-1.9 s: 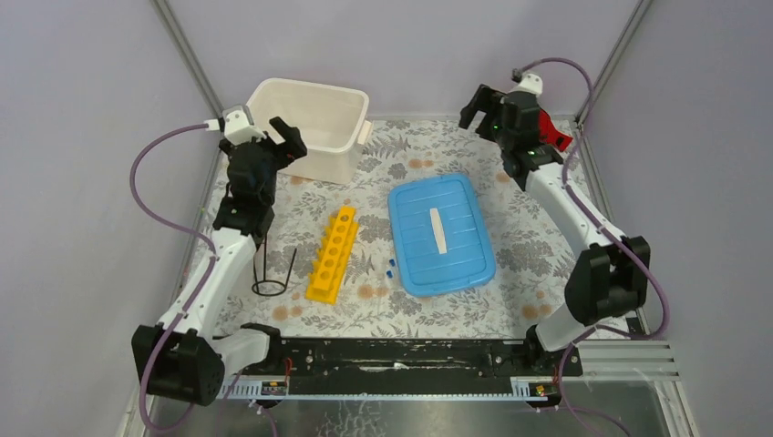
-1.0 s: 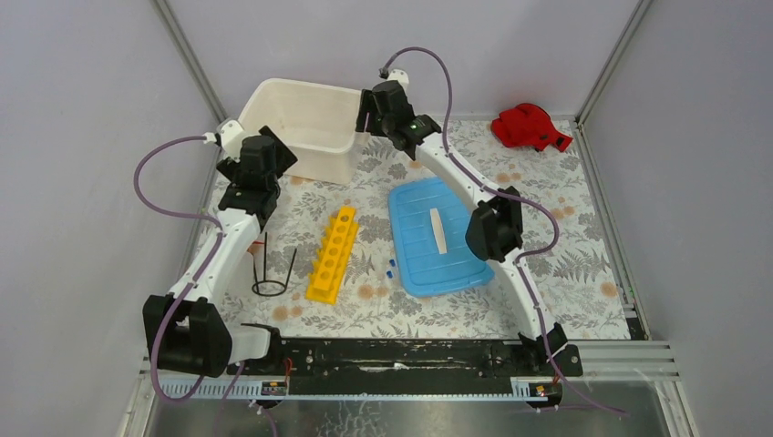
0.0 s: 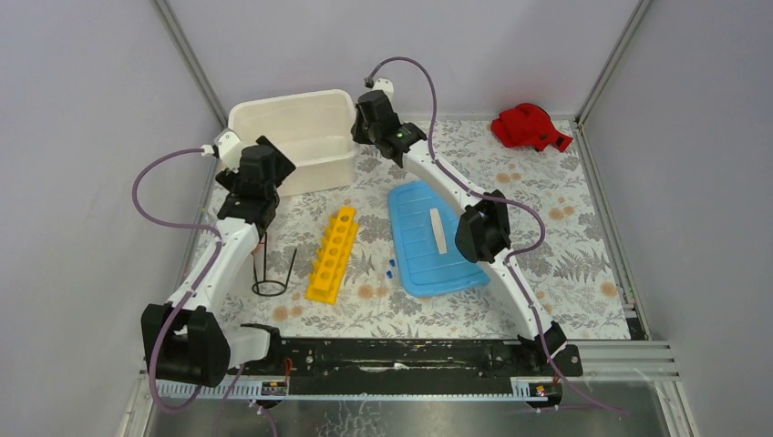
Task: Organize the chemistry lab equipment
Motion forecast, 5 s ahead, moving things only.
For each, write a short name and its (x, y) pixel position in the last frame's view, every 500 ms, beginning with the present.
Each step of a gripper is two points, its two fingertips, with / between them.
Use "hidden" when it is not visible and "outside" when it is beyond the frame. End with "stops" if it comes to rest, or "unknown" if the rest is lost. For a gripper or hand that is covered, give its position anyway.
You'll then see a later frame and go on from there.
white plastic bin: (295, 141) (329, 136) (363, 130) (389, 126) (390, 126) (393, 126) (394, 126) (395, 127) (391, 134) (386, 141) (384, 143)
black wire tripod stand: (272, 269) (272, 269) (272, 269) (272, 269) (272, 269) (273, 269) (280, 269) (284, 252) (294, 200) (305, 148) (342, 135)
robot's left gripper: (252, 181)/(277, 158) (249, 191)/(277, 170) (252, 203)/(282, 186) (249, 231)/(280, 217) (252, 244)/(284, 232) (260, 247)/(277, 241) (271, 245)/(271, 245) (271, 228)/(271, 228) (266, 171)/(266, 171) (279, 126)/(279, 126) (333, 93)/(333, 93)
robot's right gripper: (356, 130)/(358, 131) (383, 128)/(387, 129) (436, 125)/(439, 126) (447, 125)/(450, 126) (451, 120)/(454, 121) (453, 119)/(456, 120) (455, 119)/(458, 120) (457, 122)/(460, 122) (456, 128)/(459, 128) (445, 126)/(448, 126) (441, 127)/(443, 127)

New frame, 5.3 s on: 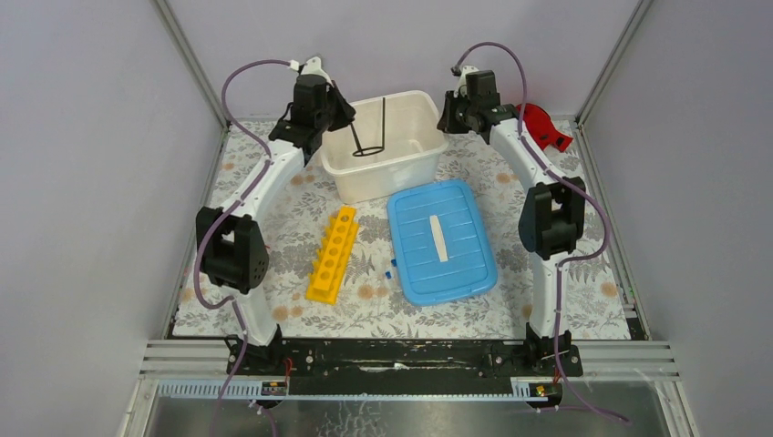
black wire tripod stand: (367, 133) (360, 143) (355, 159) stops
wash bottle with red nozzle: (246, 268) hidden hidden hidden (246, 268) (246, 268) (246, 268) (246, 268) (246, 268) (247, 268) (251, 235)
robot's left gripper: (347, 108)/(347, 108) (344, 116)/(344, 116) (331, 135)/(339, 131) (318, 120)/(337, 110) (240, 160)/(271, 142) (209, 225)/(238, 203) (236, 248)/(266, 231) (229, 251)/(260, 237) (232, 258)/(260, 246) (235, 258)/(253, 251) (239, 233)/(255, 225)

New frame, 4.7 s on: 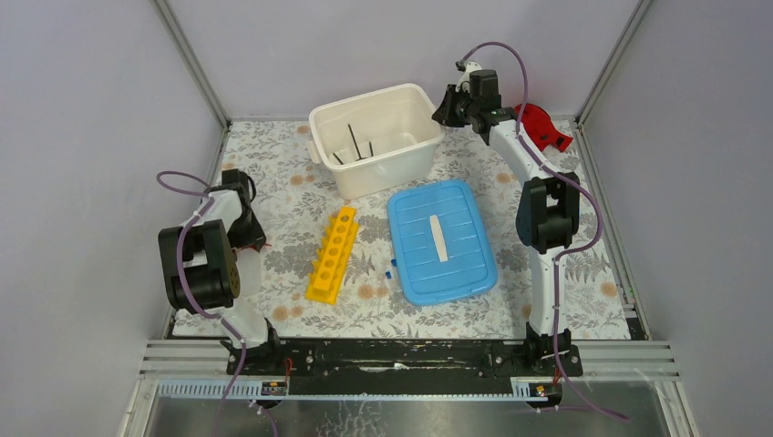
wash bottle with red nozzle: (248, 268) (254, 208) (309, 133) (359, 116) (379, 125) (385, 135) (405, 140) stops
robot's left gripper: (237, 257)/(254, 250) (240, 200)/(256, 190) (291, 109)/(307, 99) (349, 105)/(364, 97) (364, 117)/(376, 108) (365, 127)/(379, 117) (365, 118)/(383, 105) (358, 79)/(379, 68) (357, 96)/(382, 89) (383, 192)/(410, 191) (409, 235)/(435, 237)
robot's right gripper: (435, 118)/(438, 118) (435, 118)/(438, 118) (435, 118)/(439, 118) (435, 119)/(439, 119) (434, 119)/(439, 119) (434, 121)/(439, 121) (435, 124)/(442, 124) (435, 123)/(448, 123) (449, 115)/(465, 115) (472, 177)/(489, 180) (477, 220)/(493, 223)

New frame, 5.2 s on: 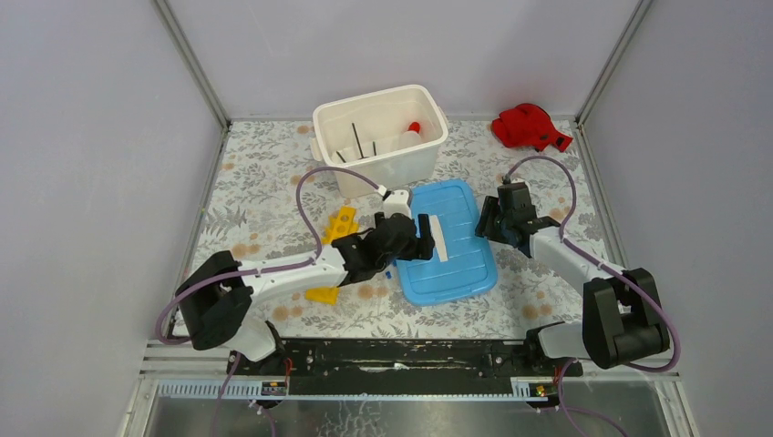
robot's left gripper: (406, 240)/(432, 241) (391, 250)/(418, 250) (382, 255)/(410, 254) (382, 252)/(409, 251) (383, 251)/(403, 249) (384, 249)/(404, 248) (385, 248)/(405, 247) (387, 246)/(407, 245) (389, 243)/(409, 241) (392, 241)/(412, 239) (395, 238)/(415, 235)
robot's right gripper: (477, 229)/(493, 233) (471, 226)/(487, 231) (471, 226)/(486, 231) (471, 227)/(485, 233) (471, 228)/(484, 232) (470, 224)/(481, 228) (468, 223)/(478, 227) (467, 217)/(475, 220) (459, 214)/(468, 216) (454, 217)/(459, 217) (454, 220)/(459, 221)

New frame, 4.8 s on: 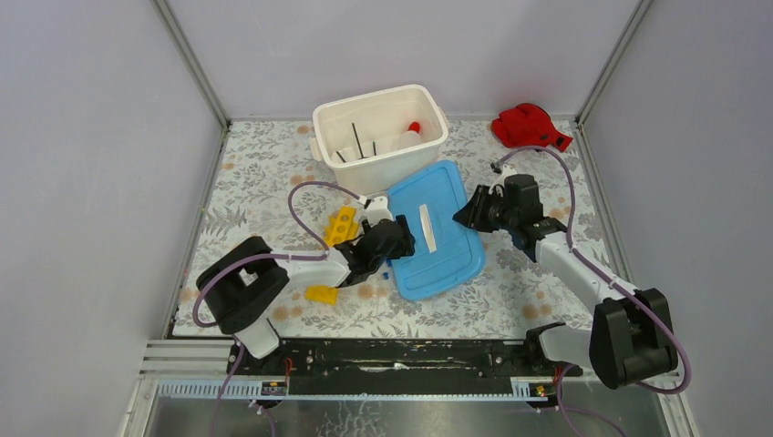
blue bin lid: (434, 229) (440, 233) (459, 225) (472, 204) (462, 165) (437, 127) (412, 105) (399, 100) (393, 109) (390, 113) (390, 115)
robot's left gripper: (393, 241)/(413, 238) (394, 232)/(414, 229) (398, 218)/(420, 216) (392, 214)/(415, 210) (385, 209)/(409, 203) (375, 200)/(398, 191) (359, 187)/(381, 174) (358, 181)/(381, 167) (345, 169)/(364, 152) (352, 174)/(370, 157) (362, 168)/(377, 151)
robot's right gripper: (455, 217)/(460, 218) (457, 222)/(463, 222) (476, 207)/(482, 209) (484, 193)/(490, 195) (483, 145)/(488, 147) (460, 110)/(463, 112) (437, 87)/(439, 90) (432, 88)/(432, 91) (433, 101)/(433, 104) (428, 106)/(427, 109) (427, 110)/(427, 113)

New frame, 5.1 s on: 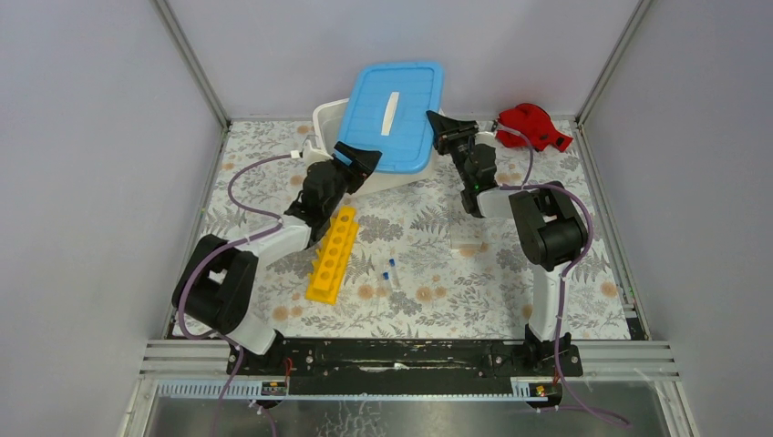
blue bin lid: (390, 116) (389, 119) (388, 115) (386, 114) (388, 115) (390, 117) (391, 121) (395, 123) (386, 113) (377, 102) (370, 94)
robot's left gripper: (365, 166)/(378, 151) (369, 163)/(379, 150) (372, 164)/(381, 153) (370, 161)/(381, 152) (367, 158)/(374, 153) (367, 151)/(369, 149) (356, 151)/(357, 150) (352, 146)/(353, 145) (332, 125)/(333, 123) (323, 117)/(322, 116) (325, 115)/(324, 113)
robot's right gripper: (428, 113)/(427, 116) (427, 121)/(427, 125) (426, 120)/(425, 123) (421, 127)/(421, 130) (418, 136)/(418, 139) (417, 144)/(416, 147) (413, 153)/(413, 159) (413, 156)/(414, 162) (417, 147)/(418, 154) (422, 146)/(424, 153) (440, 140)/(444, 147)

